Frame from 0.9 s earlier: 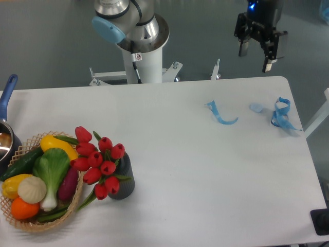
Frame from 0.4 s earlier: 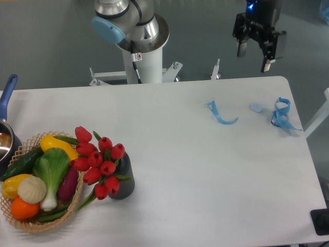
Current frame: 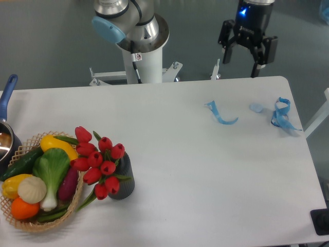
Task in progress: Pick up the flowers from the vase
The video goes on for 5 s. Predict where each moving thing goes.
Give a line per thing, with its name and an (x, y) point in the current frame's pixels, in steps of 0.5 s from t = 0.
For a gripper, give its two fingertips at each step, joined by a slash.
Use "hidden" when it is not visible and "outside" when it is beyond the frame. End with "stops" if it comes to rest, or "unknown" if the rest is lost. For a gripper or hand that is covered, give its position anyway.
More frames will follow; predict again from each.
red tulip bouquet: (99, 164) (99, 164) (99, 164) (99, 164) (99, 164) (99, 164) (99, 164) (98, 165) (100, 163) (100, 156) (96, 139)
gripper: (252, 76)/(226, 63) (225, 89)/(197, 75) (193, 112)/(166, 95) (155, 135)/(132, 113) (143, 153)/(119, 131) (132, 165)/(111, 142) (122, 176)/(102, 151) (112, 175)/(100, 157) (113, 172)/(105, 161) (111, 165)/(102, 154) (104, 155)/(92, 144)

